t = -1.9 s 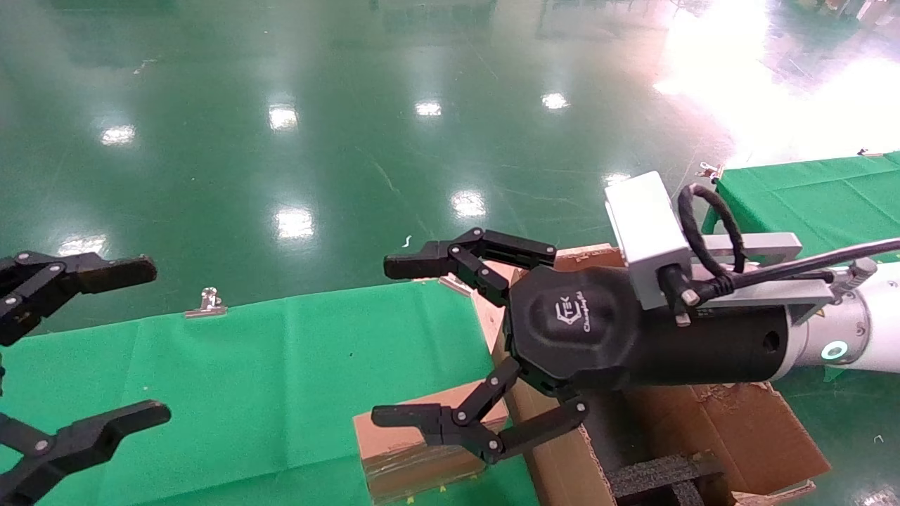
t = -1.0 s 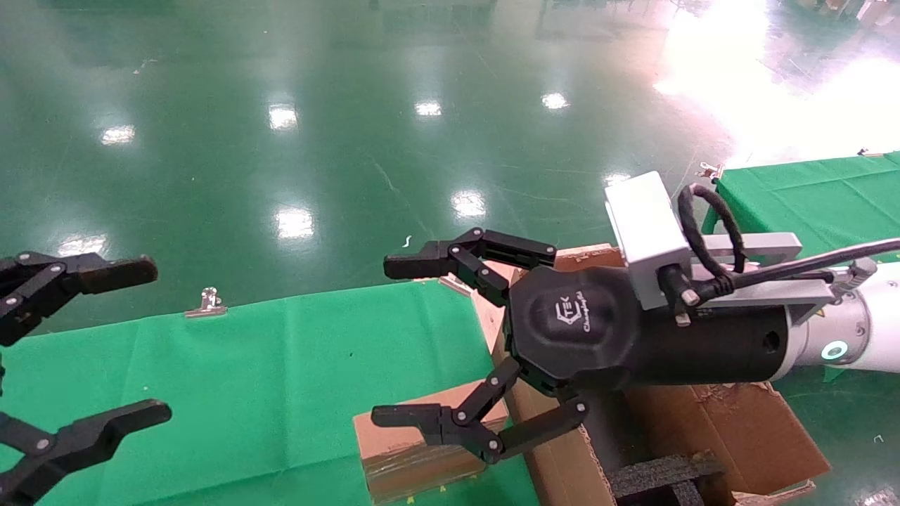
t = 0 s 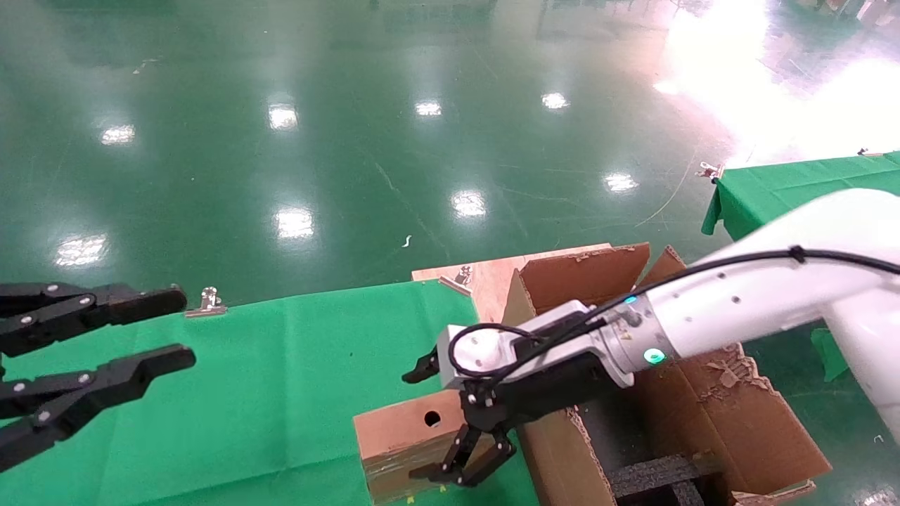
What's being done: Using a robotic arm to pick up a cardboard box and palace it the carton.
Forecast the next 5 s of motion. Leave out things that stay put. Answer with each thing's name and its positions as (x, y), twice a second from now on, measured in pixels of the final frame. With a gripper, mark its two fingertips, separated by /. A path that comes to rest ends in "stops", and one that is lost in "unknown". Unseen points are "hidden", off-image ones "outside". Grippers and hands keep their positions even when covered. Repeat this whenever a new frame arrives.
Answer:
small brown cardboard box: (432, 441) (432, 441) (432, 441) (432, 441) (430, 428) (419, 389) (433, 270) (492, 257) (599, 280) (706, 302) (713, 322)
robot's left gripper: (111, 371)/(101, 301) (117, 343)/(114, 322) (117, 339)/(115, 325) (115, 358)/(108, 309) (102, 389)/(89, 289) (90, 408)/(75, 281) stops
robot's right gripper: (411, 462)/(404, 384) (441, 448)/(422, 381) (451, 446)/(429, 383) (446, 442)/(427, 390) (437, 431)/(427, 404) (426, 391)/(421, 377) (444, 291)/(440, 276) (510, 259)/(507, 244) (659, 276)/(658, 263) (724, 303)/(725, 291) (722, 314)/(726, 305)

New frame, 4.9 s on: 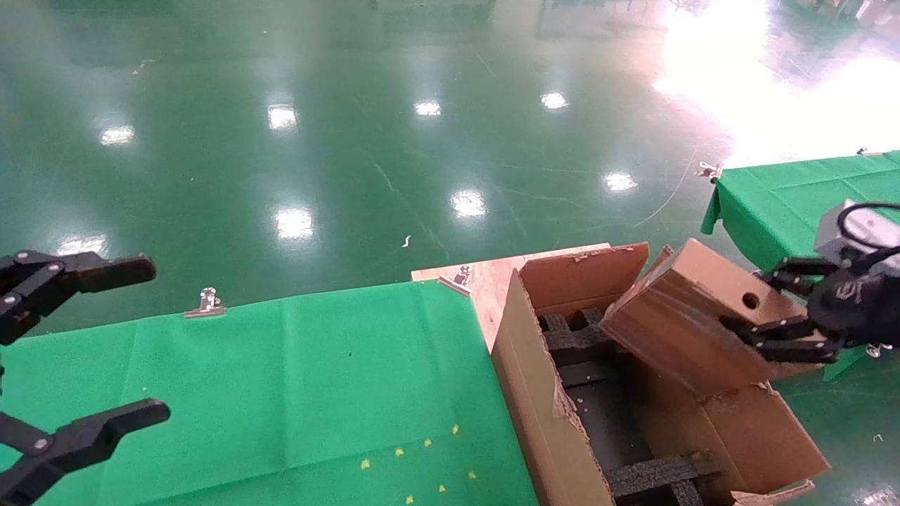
small brown cardboard box: (712, 318) (717, 339) (728, 342) (724, 370) (712, 375) (695, 381) (679, 385) (671, 389) (666, 393) (665, 394) (666, 400)
robot's right gripper: (721, 311)/(724, 301) (730, 318)/(737, 313) (734, 327)/(741, 324) (730, 351)/(738, 348) (719, 358)/(727, 355) (700, 362)/(707, 359) (679, 369)/(686, 366) (667, 378)/(673, 375) (659, 387)/(665, 383) (658, 386)/(667, 381) (655, 370)/(677, 357)

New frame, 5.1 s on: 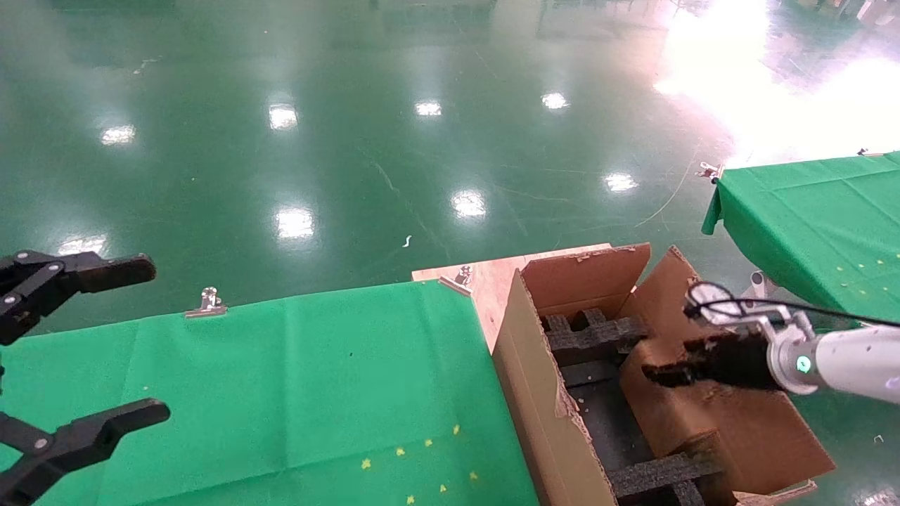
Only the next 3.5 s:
robot's right gripper: (653, 360)/(678, 346) (618, 284)/(653, 261) (578, 274)/(611, 240) (536, 277)/(566, 239) (466, 292)/(490, 241) (413, 320)/(431, 249) (390, 362)/(400, 262) (397, 393)/(401, 273)

